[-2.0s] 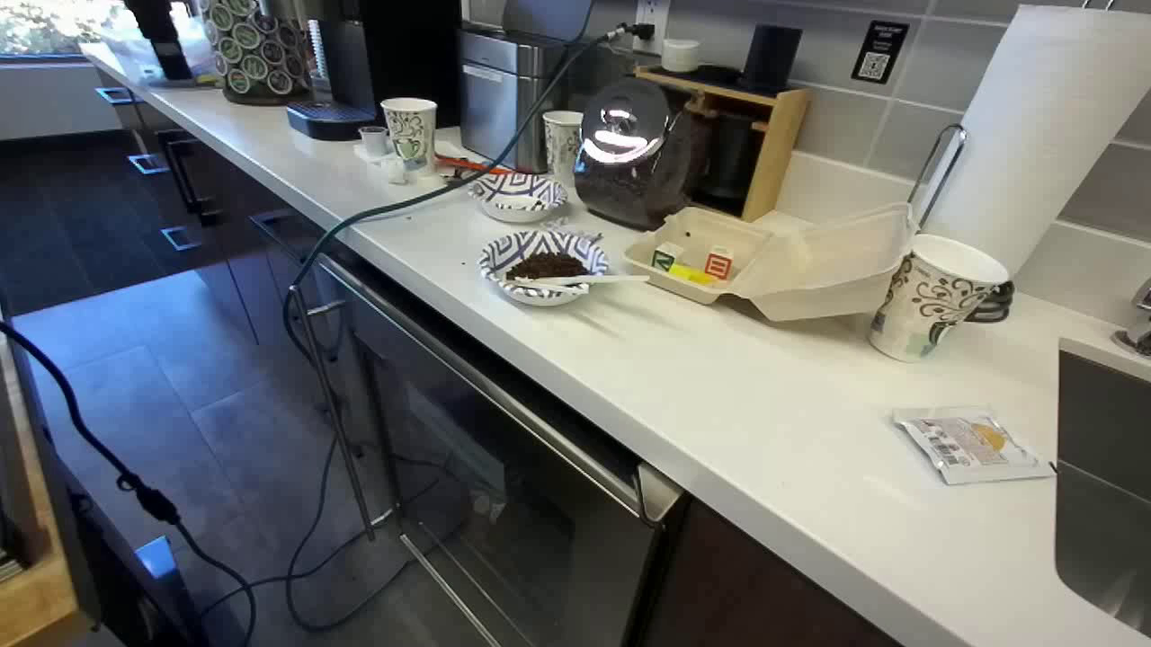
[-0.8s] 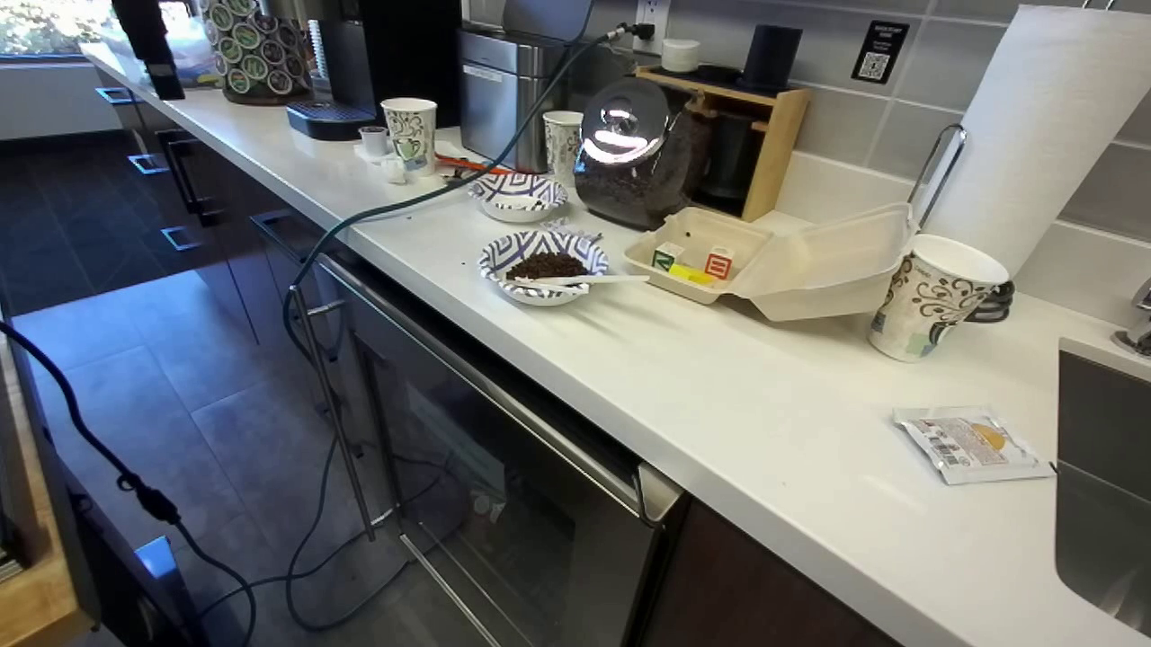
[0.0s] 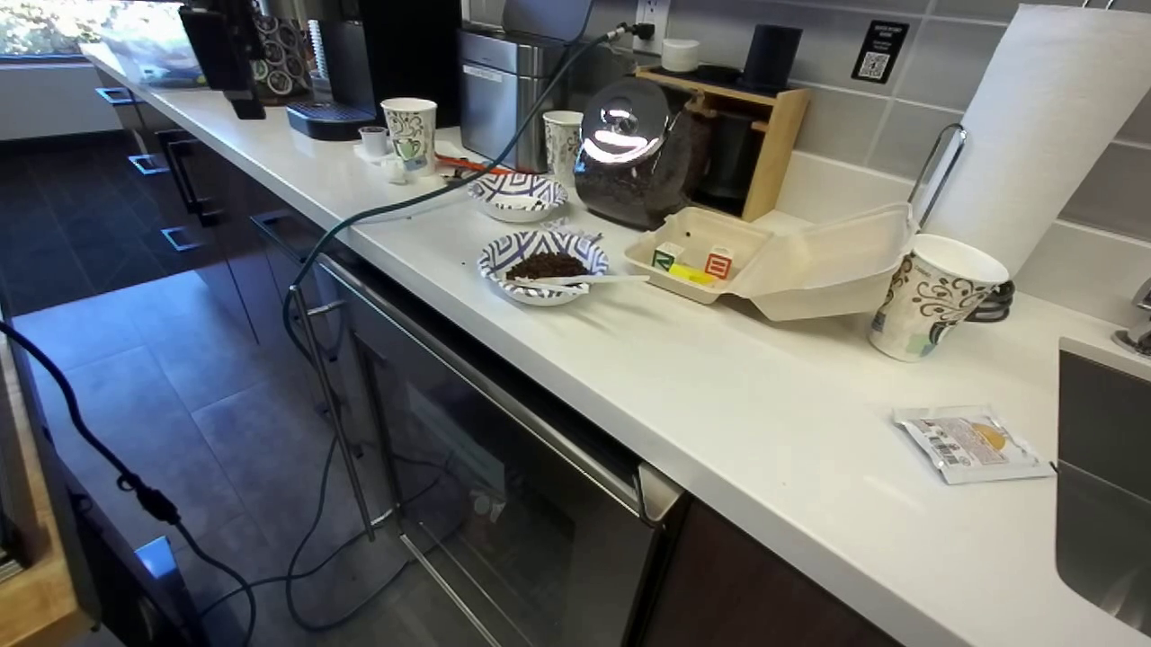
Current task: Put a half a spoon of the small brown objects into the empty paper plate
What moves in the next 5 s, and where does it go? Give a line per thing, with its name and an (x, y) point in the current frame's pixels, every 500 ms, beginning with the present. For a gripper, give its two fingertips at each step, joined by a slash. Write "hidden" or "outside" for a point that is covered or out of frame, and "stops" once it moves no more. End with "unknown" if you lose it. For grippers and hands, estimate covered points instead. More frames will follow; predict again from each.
gripper: (256, 116)/(255, 60) (317, 142)/(314, 73) (317, 137)/(314, 68) (442, 144)/(452, 70) (589, 225)/(595, 154) (602, 227)/(600, 156) (613, 254)/(590, 166) (622, 284)/(603, 199) (629, 287)/(613, 210) (646, 294)/(634, 222) (656, 303)/(650, 237)

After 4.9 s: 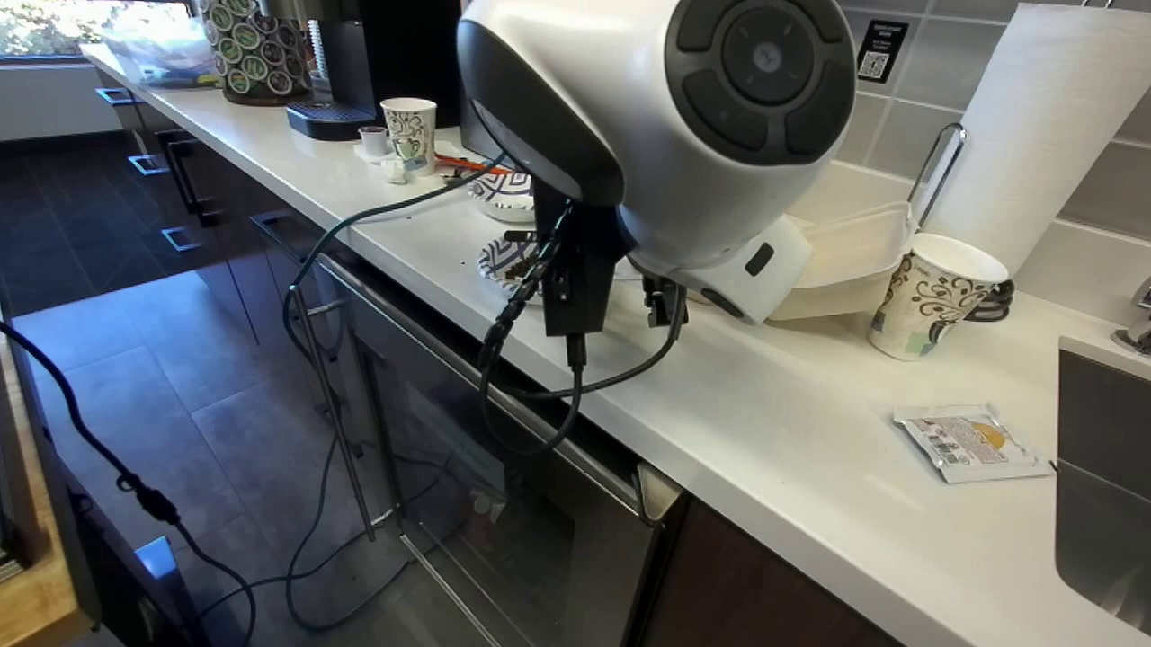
gripper: (653, 299)/(646, 233) (652, 305)/(651, 241) (651, 292)/(651, 240) (646, 281)/(646, 253) (641, 311)/(640, 269) (624, 298)/(621, 260) (622, 294)/(617, 252) (622, 280)/(618, 252) (621, 268)/(621, 264) (631, 286)/(627, 254) (648, 304)/(637, 228)

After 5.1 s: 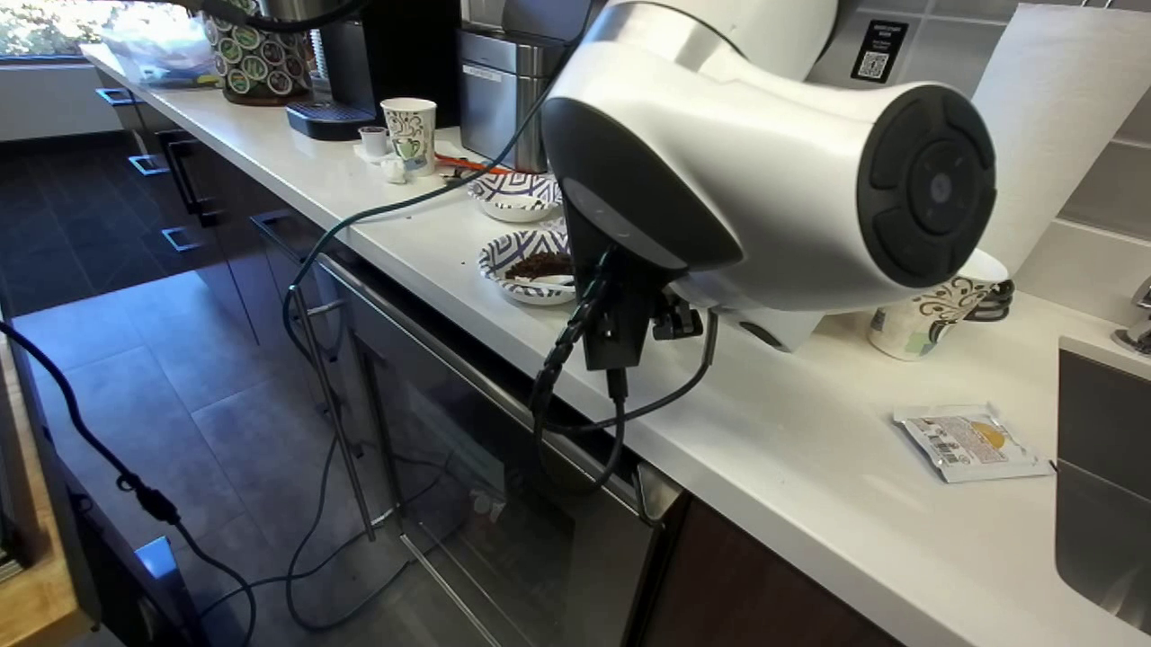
patterned paper bowl with brown bits: (543, 266) (543, 266) (543, 266) (543, 266) (543, 266) (543, 266) (545, 266) (551, 266) (551, 265) (537, 260) (519, 252)
white plastic spoon: (574, 280) (574, 280) (574, 279) (572, 285) (572, 288) (572, 288) (574, 288) (579, 288) (578, 286) (562, 279) (538, 269)
gripper: (648, 303)/(637, 226) (641, 279)/(635, 240) (639, 264)/(638, 260) (661, 242)/(661, 238) (669, 222)/(667, 218) (662, 218)/(661, 214) (645, 226)/(643, 222) (657, 225)/(655, 222) (652, 220)/(650, 217) (611, 219)/(609, 216) (580, 230)/(579, 227)

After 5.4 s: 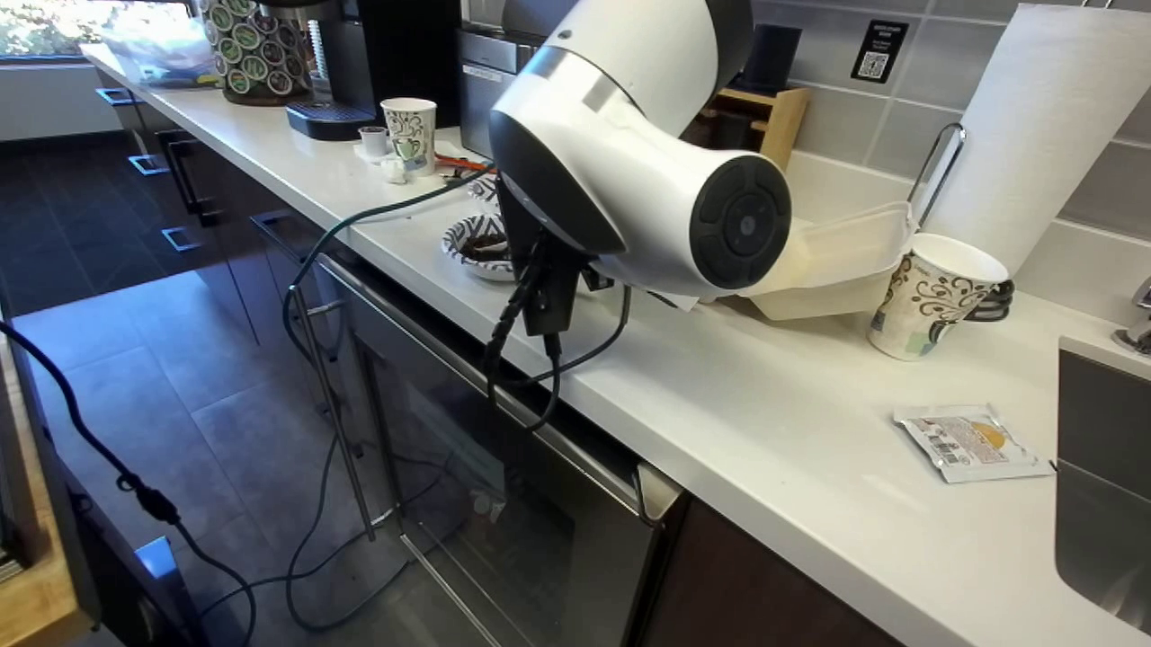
gripper: (571, 233)/(570, 230) (580, 228)/(580, 225) (587, 201)/(587, 197) (600, 164)/(600, 160) (580, 136)/(580, 132) (572, 134)/(572, 130) (601, 135)/(601, 131) (560, 111)/(560, 107) (562, 112)/(562, 109) (584, 125)/(583, 122) (588, 151)/(587, 148)

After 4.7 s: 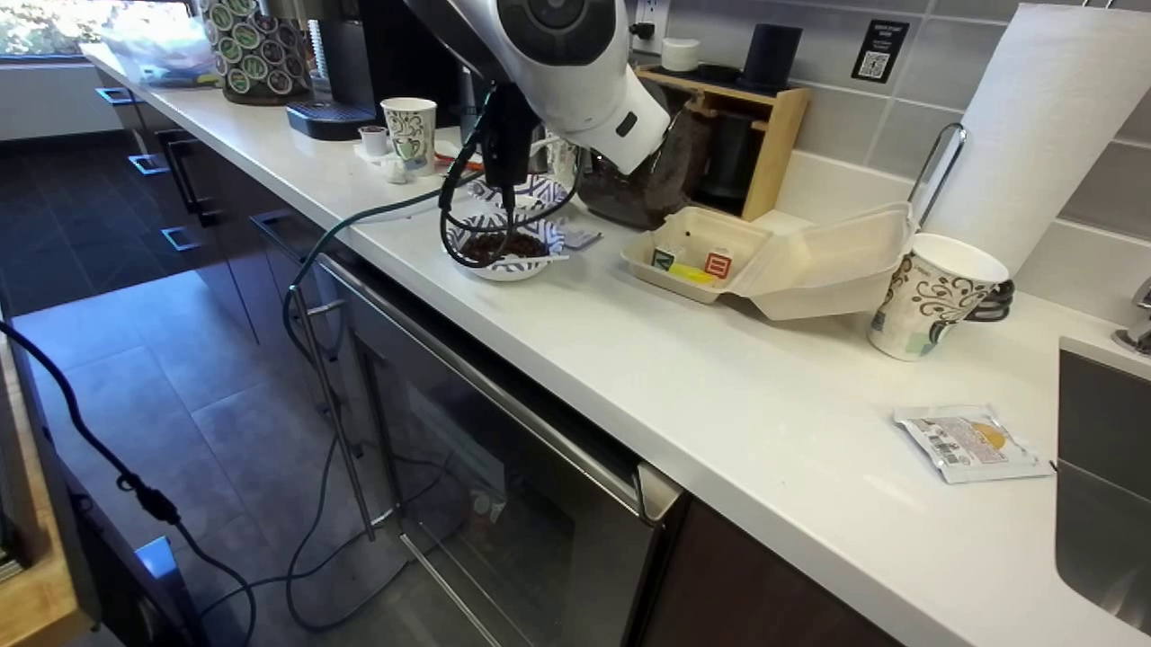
gripper: (586, 137)/(586, 134) (587, 143)/(586, 140) (575, 113)/(573, 110) (554, 98)/(552, 95) (552, 92)/(550, 90) (551, 110)/(550, 107) (581, 163)/(581, 160) (598, 197)/(598, 193) (630, 220)/(630, 217) (599, 205)/(599, 202) (613, 205)/(613, 201)

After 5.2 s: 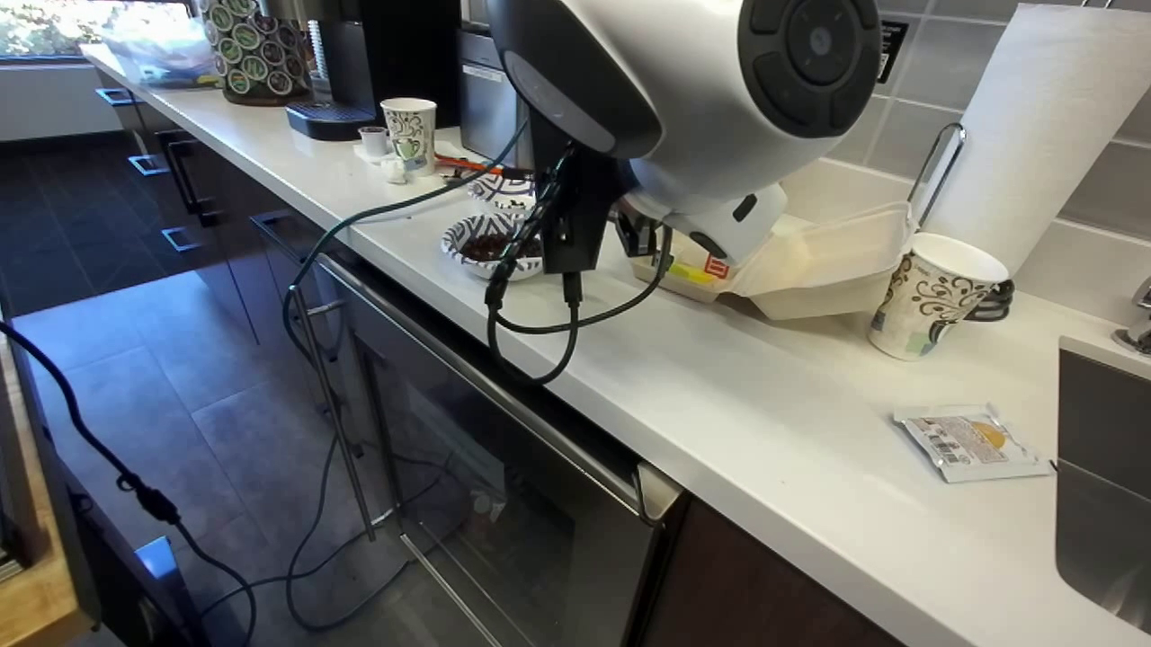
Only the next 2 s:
gripper: (616, 207)/(616, 203) (607, 208)/(606, 205) (585, 214)/(584, 210) (550, 208)/(544, 192) (611, 231)/(589, 176)

